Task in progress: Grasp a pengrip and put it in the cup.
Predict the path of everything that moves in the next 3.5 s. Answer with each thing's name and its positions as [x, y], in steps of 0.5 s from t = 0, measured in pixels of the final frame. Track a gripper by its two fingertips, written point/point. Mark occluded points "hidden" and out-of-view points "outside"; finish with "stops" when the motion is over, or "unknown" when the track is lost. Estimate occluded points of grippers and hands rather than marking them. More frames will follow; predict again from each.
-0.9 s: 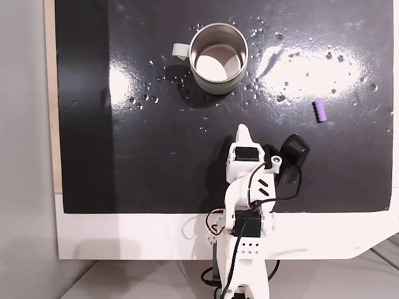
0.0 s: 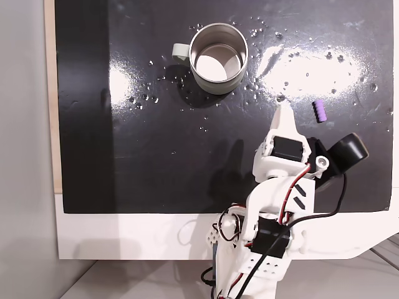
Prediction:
purple pen grip: [320, 111] hidden [320, 111] hidden [314, 112] [297, 96] [270, 68] [244, 41]
gripper: [284, 110]/[284, 109] [325, 93]/[325, 93] [325, 106]/[342, 99] [312, 114]/[330, 105] [304, 125]/[318, 119] [308, 125]/[308, 125] [286, 82]/[287, 81] [250, 51]/[250, 51]

